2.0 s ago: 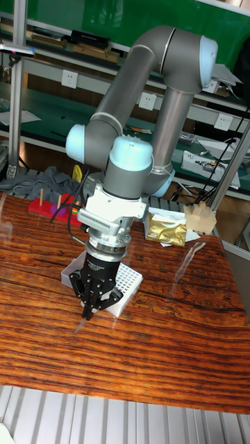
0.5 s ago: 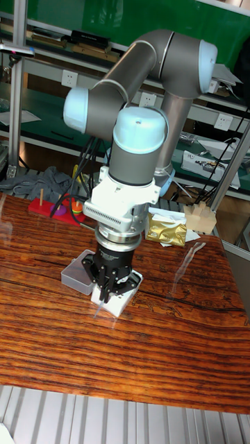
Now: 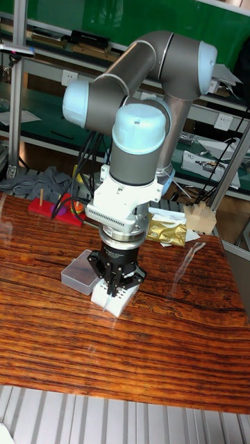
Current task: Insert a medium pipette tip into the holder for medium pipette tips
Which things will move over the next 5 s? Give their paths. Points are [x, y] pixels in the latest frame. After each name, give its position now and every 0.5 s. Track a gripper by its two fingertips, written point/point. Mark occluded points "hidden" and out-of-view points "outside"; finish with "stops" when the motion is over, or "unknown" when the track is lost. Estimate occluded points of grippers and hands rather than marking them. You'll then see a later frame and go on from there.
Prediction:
translucent blue pipette tip: [108, 302] [115, 292] [119, 285] [122, 278] [123, 274] [124, 268] [126, 262] hidden hidden hidden hidden
black two-finger gripper: [109, 294]/[114, 296] [114, 287]/[119, 289] [118, 282]/[123, 283] [121, 274]/[126, 275] [122, 268]/[127, 269] [123, 261]/[128, 262] [124, 255]/[129, 256] [124, 250]/[129, 251] [123, 246]/[128, 247] [123, 241]/[128, 242] [122, 236]/[127, 238]

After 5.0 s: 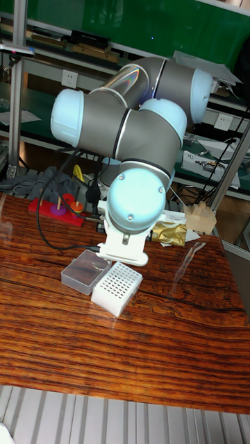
black two-finger gripper: [122, 236]/[127, 238] [121, 235]/[126, 236] [121, 237]/[126, 238] [121, 238]/[126, 239] [121, 238]/[126, 239] [121, 237]/[126, 238] [123, 232]/[128, 233] [125, 228]/[130, 230] [123, 229]/[128, 230] [121, 231]/[126, 232] [118, 236]/[123, 237]

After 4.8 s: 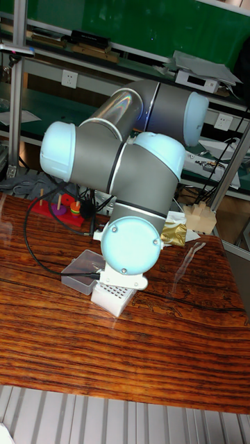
black two-finger gripper: [119, 234]/[124, 235] [117, 239]/[122, 240] [116, 242]/[121, 243] [115, 243]/[120, 245] [117, 248]/[122, 250] [118, 253]/[123, 255] [119, 257]/[124, 258] [121, 258]/[126, 259] [122, 259]/[127, 260] [123, 260]/[128, 262] [120, 261]/[125, 262]

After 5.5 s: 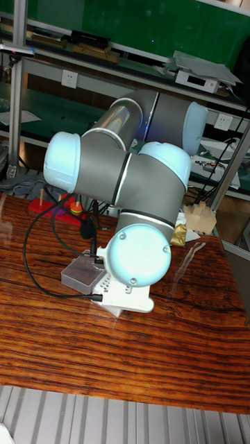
black two-finger gripper: [117, 261]/[122, 263] [116, 264]/[121, 265] [115, 266]/[120, 267] [115, 266]/[121, 267] [115, 266]/[120, 267] [115, 266]/[120, 267] [114, 265]/[119, 267] [115, 267]/[120, 268] [116, 268]/[121, 269] [117, 269]/[122, 270] [117, 273]/[122, 274]

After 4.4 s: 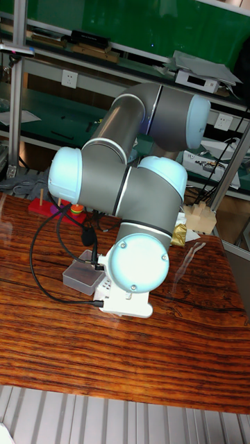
white pipette tip holder with clear lid: [105, 284] [106, 285] [106, 285] [106, 286] [106, 287] [106, 289] [106, 291] stops
black two-finger gripper: [117, 268]/[122, 270] [117, 272]/[122, 273] [116, 275]/[122, 276] [117, 278]/[122, 279] [117, 281]/[122, 282] [114, 283]/[129, 285] [113, 282]/[136, 285] [115, 279]/[141, 283] [114, 292]/[139, 296] [112, 326]/[129, 329] [110, 361]/[118, 362]

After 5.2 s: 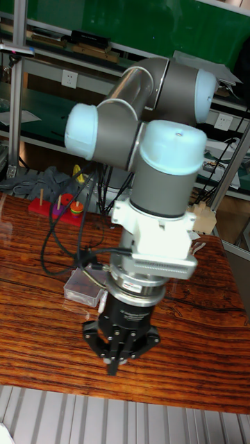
black two-finger gripper: [109, 374]/[114, 375] [86, 364]/[90, 365] [66, 351]/[70, 351] [52, 335]/[56, 336] [56, 326]/[60, 327] [69, 321]/[73, 322] [82, 317]/[86, 318] [94, 309]/[98, 310] [102, 307]/[105, 307] [98, 309]/[102, 310] [88, 310]/[92, 311]

